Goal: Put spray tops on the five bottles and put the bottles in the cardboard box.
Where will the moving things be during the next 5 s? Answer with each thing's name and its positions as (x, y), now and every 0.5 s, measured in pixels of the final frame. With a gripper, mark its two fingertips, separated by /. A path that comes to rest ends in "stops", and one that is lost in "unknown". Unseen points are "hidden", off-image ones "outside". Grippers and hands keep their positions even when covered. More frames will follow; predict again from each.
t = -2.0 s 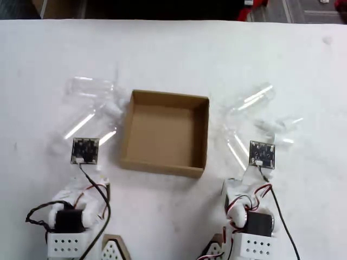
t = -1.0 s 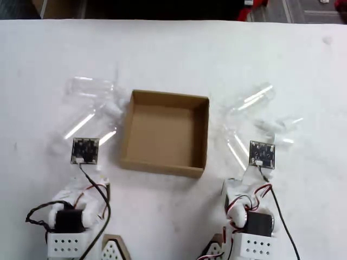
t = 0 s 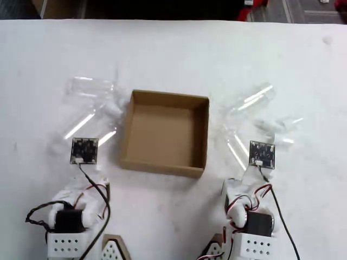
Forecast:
left gripper: (97, 179)/(102, 178) (97, 179)/(102, 178) (87, 176)/(93, 175) (78, 174)/(84, 172) (67, 167)/(72, 168) (60, 155)/(64, 158) (52, 144)/(56, 146) (53, 141)/(57, 145) (57, 136)/(62, 141) (65, 111)/(77, 125) (83, 100)/(101, 118)

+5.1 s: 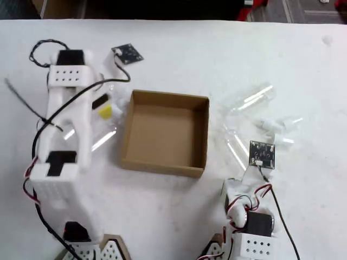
clear plastic bottle: (78, 125) (78, 125) (78, 125) (78, 125) (78, 125) (78, 125) (78, 125) (76, 125) (75, 123) (69, 103) (92, 113)
left gripper: (87, 99)/(106, 117) (88, 96)/(107, 113) (91, 99)/(110, 114) (87, 96)/(105, 112) (86, 99)/(103, 114) (85, 102)/(100, 117) (85, 105)/(100, 119) (85, 107)/(99, 122) (87, 112)/(94, 120) (80, 83)/(88, 89) (105, 87)/(115, 91)

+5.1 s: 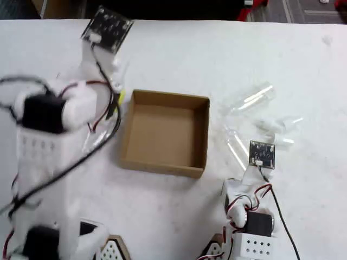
clear plastic bottle: (98, 116) (118, 105) (139, 93) (148, 91) (144, 99) stops
left gripper: (112, 90)/(123, 93) (126, 80)/(138, 84) (140, 71)/(154, 74) (146, 72)/(159, 75) (141, 81)/(154, 84) (140, 79)/(153, 82) (138, 77)/(155, 82) (138, 78)/(167, 87) (130, 71)/(158, 76) (105, 67)/(134, 71) (81, 82)/(104, 99)

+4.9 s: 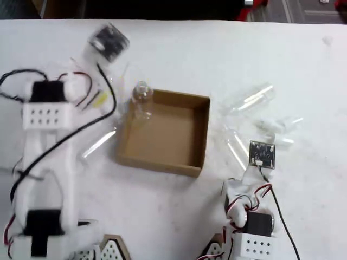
clear plastic bottle: (91, 84) (91, 84) (91, 84) (91, 84) (83, 99) (66, 104) (64, 105) (63, 106) (64, 107) stops
left gripper: (80, 82)/(104, 99) (86, 78)/(106, 98) (97, 66)/(113, 88) (85, 47)/(103, 65) (69, 77)/(85, 94) (56, 75)/(70, 90) (59, 76)/(77, 88) (61, 77)/(84, 86) (63, 83)/(88, 89) (58, 88)/(83, 91) (50, 85)/(73, 85)

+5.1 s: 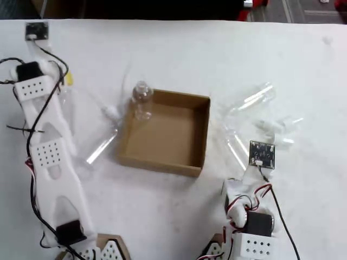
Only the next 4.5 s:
clear plastic bottle: (61, 107) (63, 108) (63, 108) (67, 109) (58, 98) hidden hidden hidden (81, 114) (104, 125)
left gripper: (48, 84)/(70, 84) (58, 85)/(79, 86) (62, 87)/(82, 90) (72, 90)/(83, 94) (63, 70)/(73, 73) (32, 46)/(41, 47) (20, 37)/(30, 38) (66, 62)/(76, 63) (86, 71)/(96, 74) (90, 82)/(100, 81)

